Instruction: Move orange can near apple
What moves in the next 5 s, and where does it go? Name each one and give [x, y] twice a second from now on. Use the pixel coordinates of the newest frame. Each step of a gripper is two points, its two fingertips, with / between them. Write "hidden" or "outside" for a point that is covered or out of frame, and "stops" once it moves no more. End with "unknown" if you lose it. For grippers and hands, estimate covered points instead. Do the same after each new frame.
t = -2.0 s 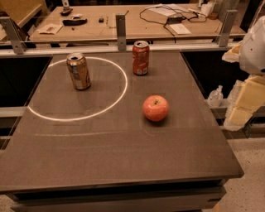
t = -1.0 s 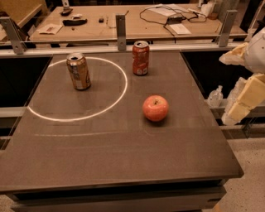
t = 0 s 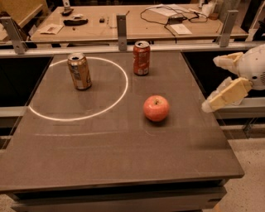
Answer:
robot gripper: [205, 108]/[215, 60] [193, 101]/[205, 60] [182, 98]/[193, 59] [163, 93]/[174, 58] [142, 92]/[155, 59] [125, 92]/[140, 60] [111, 92]/[128, 61] [100, 91]/[120, 60] [94, 91]/[114, 60] [89, 91]/[110, 59] [84, 89]/[106, 58]

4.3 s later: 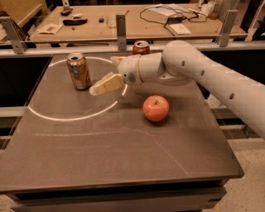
orange soda can: [79, 72] [79, 72] [79, 72] [79, 72] [79, 72] [76, 72] [72, 73] [81, 65] [97, 60] [117, 59] [137, 63]
robot gripper: [91, 91]/[111, 59] [86, 90]/[107, 58] [81, 88]/[103, 58] [75, 86]/[98, 57] [68, 85]/[92, 56] [65, 80]/[82, 59] [61, 75]/[73, 61] [72, 67]/[83, 53] [89, 62]/[99, 47] [109, 61]/[119, 45] [130, 64]/[140, 47]

